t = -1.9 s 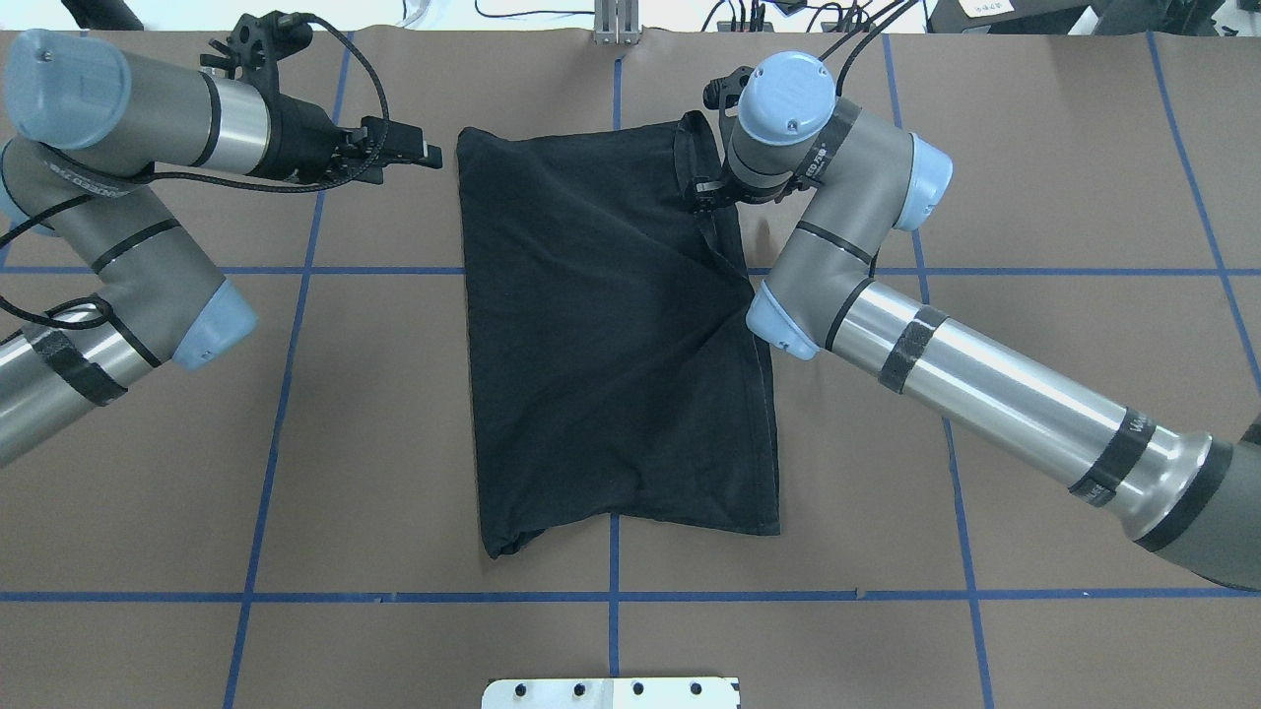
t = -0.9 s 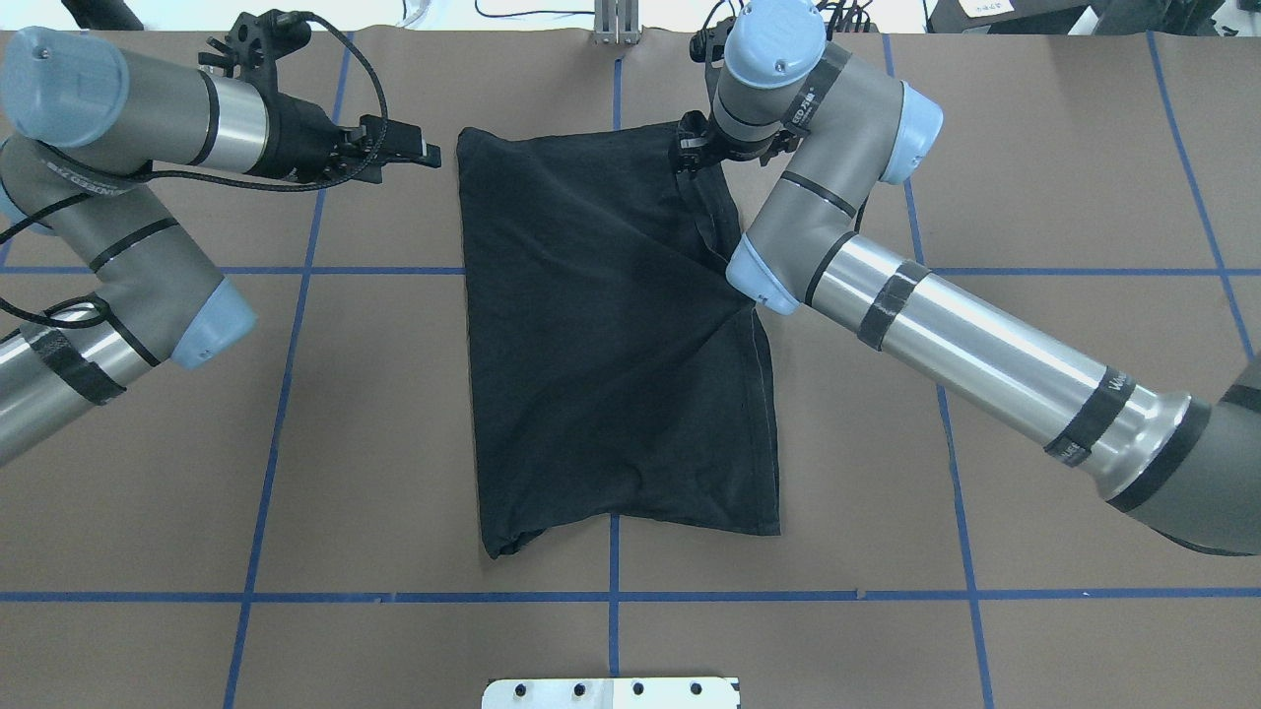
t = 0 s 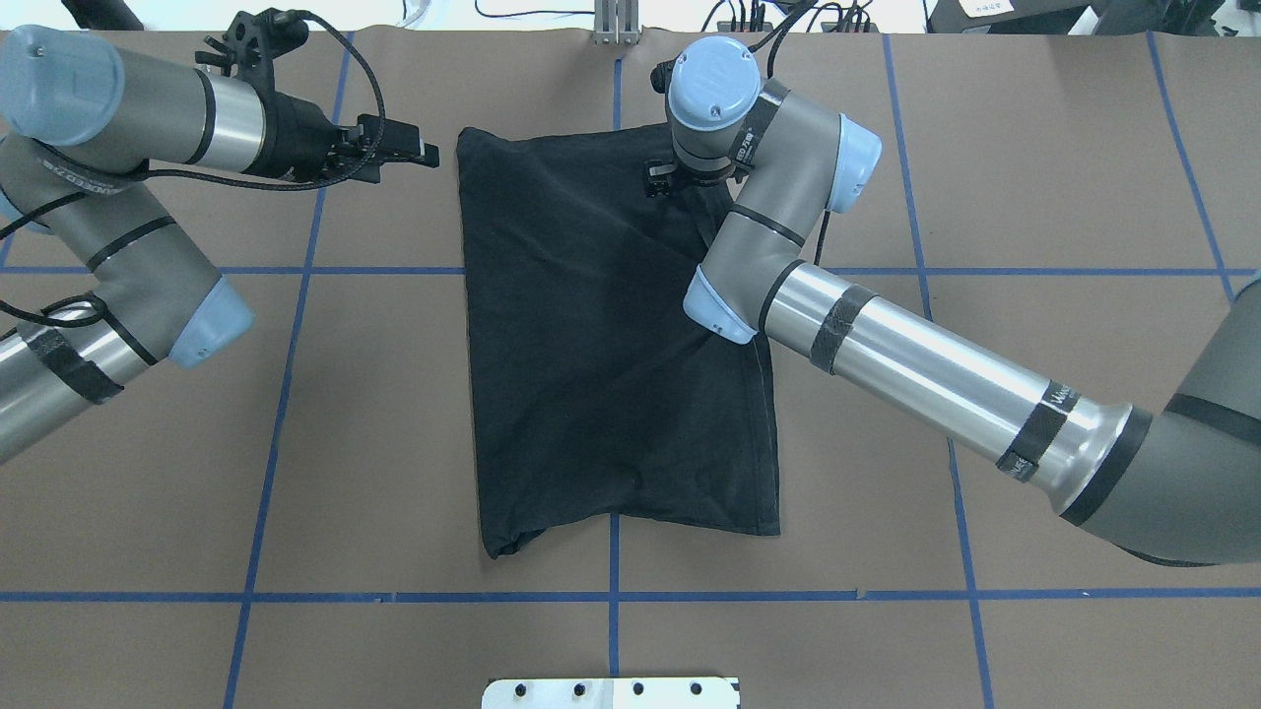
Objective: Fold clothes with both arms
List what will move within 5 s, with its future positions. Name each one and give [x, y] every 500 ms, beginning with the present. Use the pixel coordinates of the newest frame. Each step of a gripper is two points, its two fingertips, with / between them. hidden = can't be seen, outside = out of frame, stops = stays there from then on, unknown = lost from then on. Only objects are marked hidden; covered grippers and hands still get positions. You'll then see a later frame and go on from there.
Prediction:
robot's right gripper: [671, 194]/[734, 178] [680, 205]/[742, 189] [698, 190]/[760, 173] [723, 184]/[784, 165] [718, 166]/[781, 147] [696, 155]/[760, 138] [696, 165]/[759, 149] [697, 165]/[759, 148] [702, 165]/[764, 149] [726, 165]/[788, 148] [740, 146]/[802, 130]

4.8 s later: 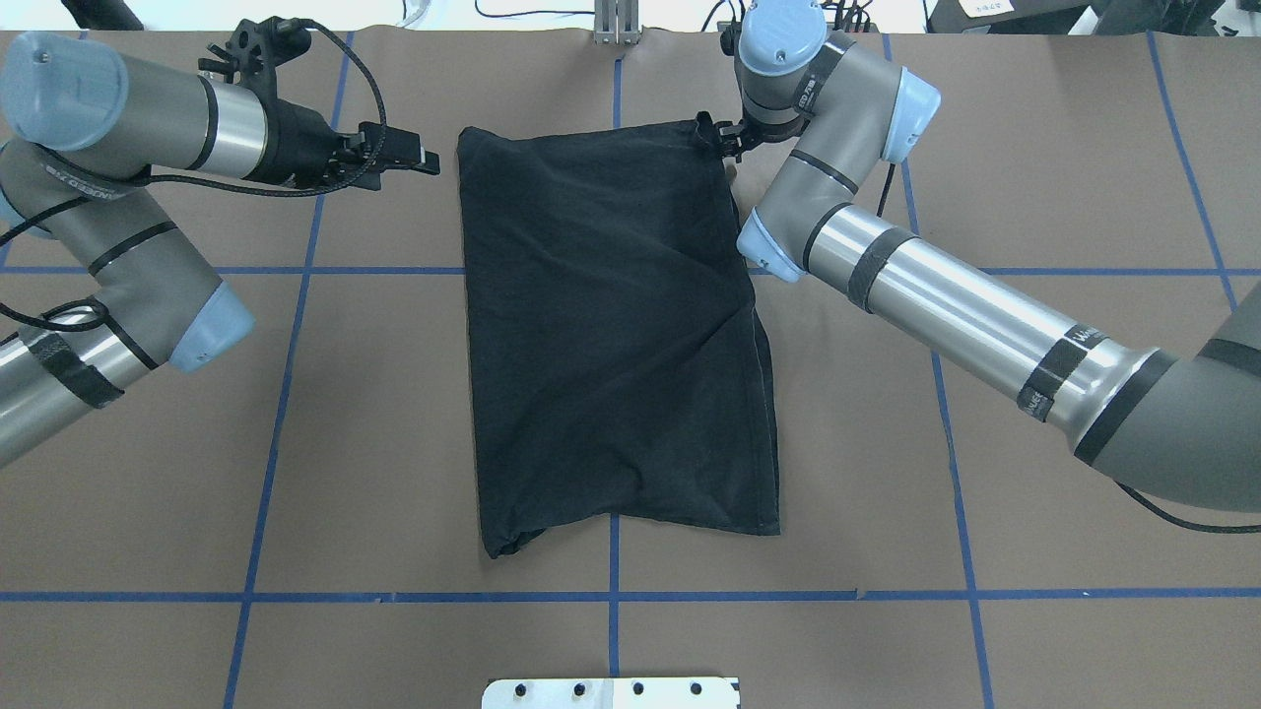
robot's left gripper: [383, 180]/[437, 166] [392, 186]/[446, 167] [425, 258]/[476, 222] [479, 395]/[530, 353] [480, 501]/[530, 462] [479, 533]/[529, 495] [481, 546]/[531, 511] [490, 546]/[532, 517] [507, 541]/[526, 528] [520, 535]/[522, 534] [526, 535]/[528, 533]
robot's right gripper: [740, 156]/[801, 139] [735, 125]/[802, 115] [770, 160]/[844, 166] [813, 228]/[889, 253] [806, 280]/[883, 311] [804, 289]/[881, 320] [808, 292]/[885, 323] [809, 292]/[886, 323] [818, 299]/[894, 330] [810, 359]/[884, 383] [760, 415]/[832, 436]

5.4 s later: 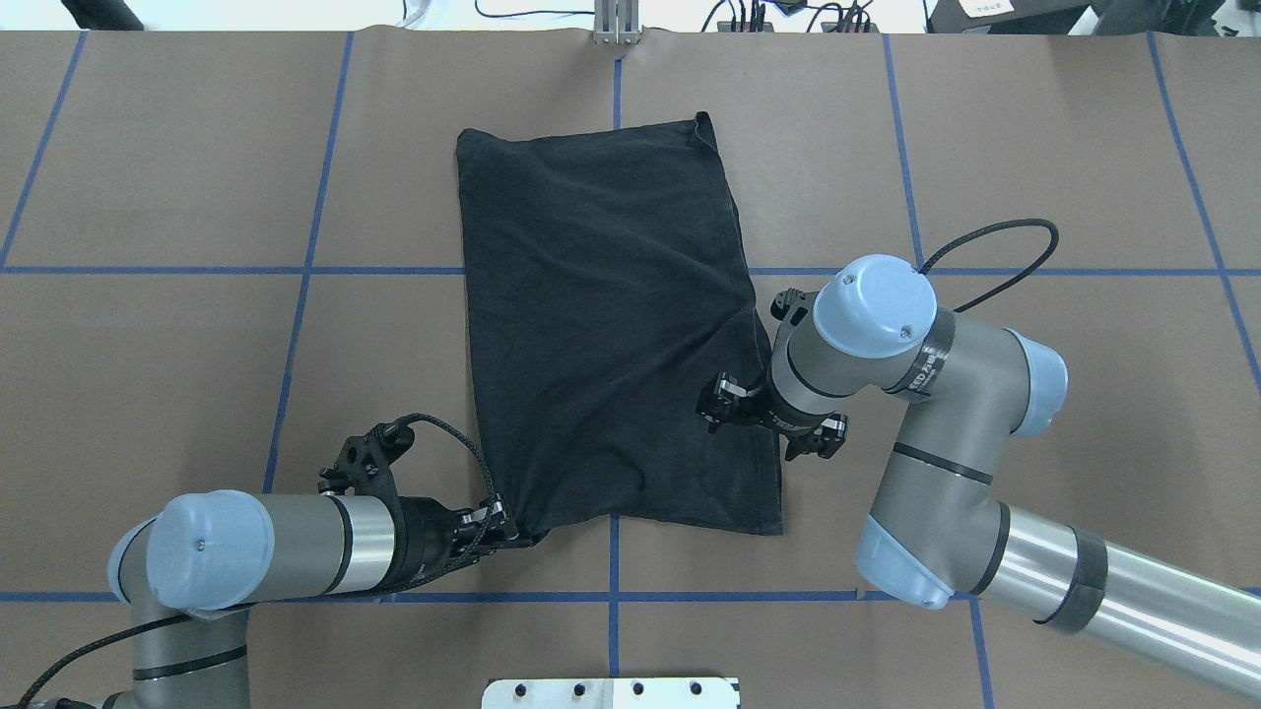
black shirt: [613, 329] [613, 329] [613, 329] [613, 329] [613, 329] [613, 330] [615, 335] [615, 335] [616, 337] [619, 362] [624, 391]
robot's left gripper: [525, 534]/[527, 533] [523, 534]/[526, 532] [522, 533]/[524, 532] [522, 534]/[525, 532] [524, 533]/[526, 532] [523, 533]/[526, 531] [524, 532]/[526, 530] [524, 531]/[526, 529] [525, 532]/[527, 530] [526, 546]/[528, 544] [497, 603]/[500, 601]
robot's right gripper: [715, 429]/[785, 454] [709, 462]/[778, 486] [708, 470]/[777, 497] [710, 485]/[780, 512] [712, 494]/[782, 521] [713, 495]/[782, 522] [728, 497]/[765, 512] [742, 498]/[748, 500] [738, 492]/[740, 494] [728, 520]/[730, 522] [737, 598]/[739, 600]

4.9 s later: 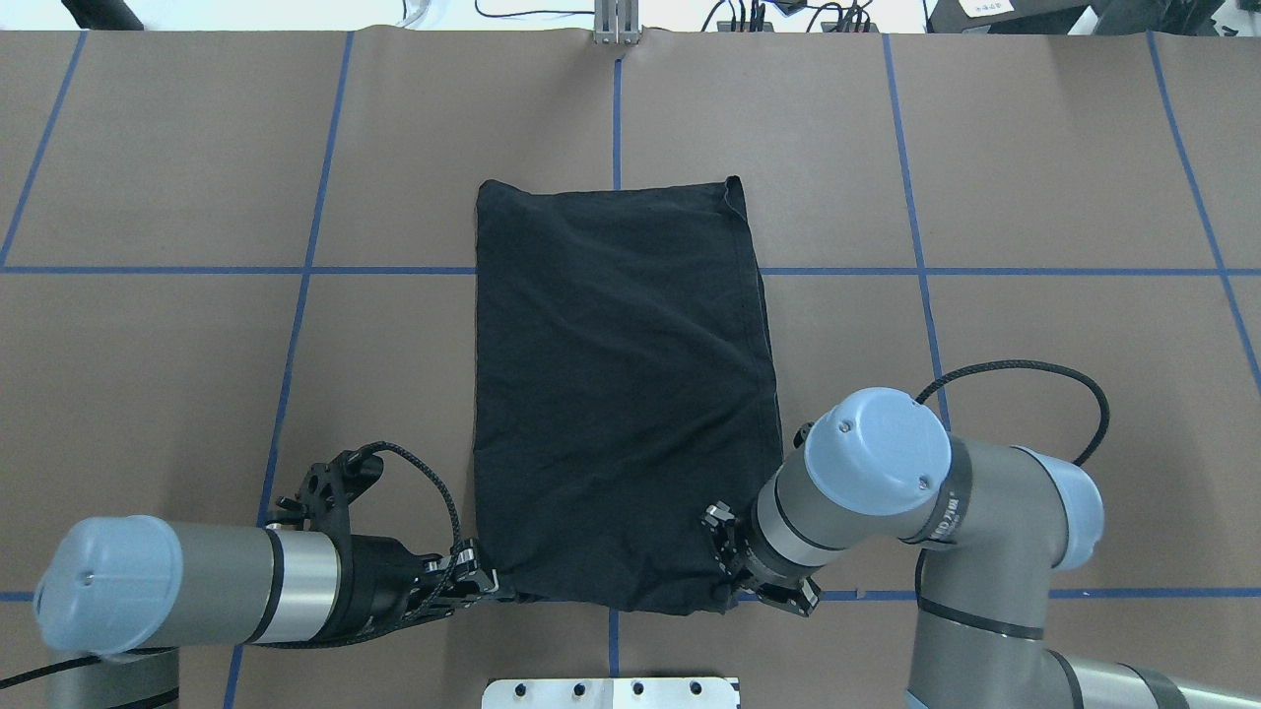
black shirt: [623, 398] [627, 376] [632, 354] [635, 332] [632, 322] stops
robot's left gripper: [510, 585]/[513, 583] [485, 618]/[487, 616] [514, 451]/[517, 449] [463, 276]/[466, 275] [464, 259]/[467, 258] [472, 254]/[474, 253] [470, 254]/[480, 246] [452, 254]/[500, 214] [406, 209]/[462, 167] [284, 136]/[343, 105] [128, 53]/[198, 48]
robot's right gripper: [728, 578]/[730, 580] [741, 589]/[744, 591] [760, 454]/[763, 456] [760, 328]/[762, 330] [743, 244]/[744, 246] [732, 224]/[733, 226] [719, 212]/[722, 215] [710, 171]/[748, 219] [734, 132]/[781, 193] [883, 104]/[949, 149] [1126, 132]/[1215, 146]

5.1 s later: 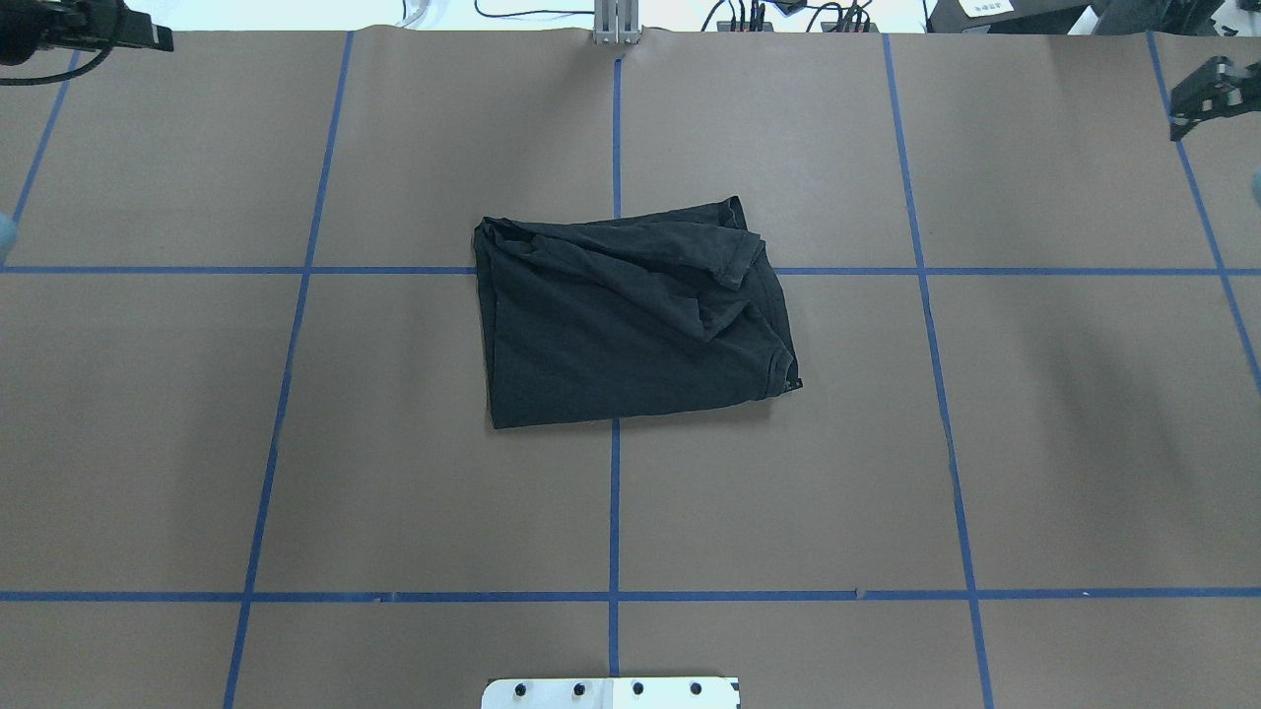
robot's left gripper: [91, 41]/[164, 42] [34, 51]/[110, 59] outside/[43, 78] outside outside outside outside outside outside outside outside
robot's right gripper: [1182, 137]/outside outside outside outside outside outside outside outside outside stops

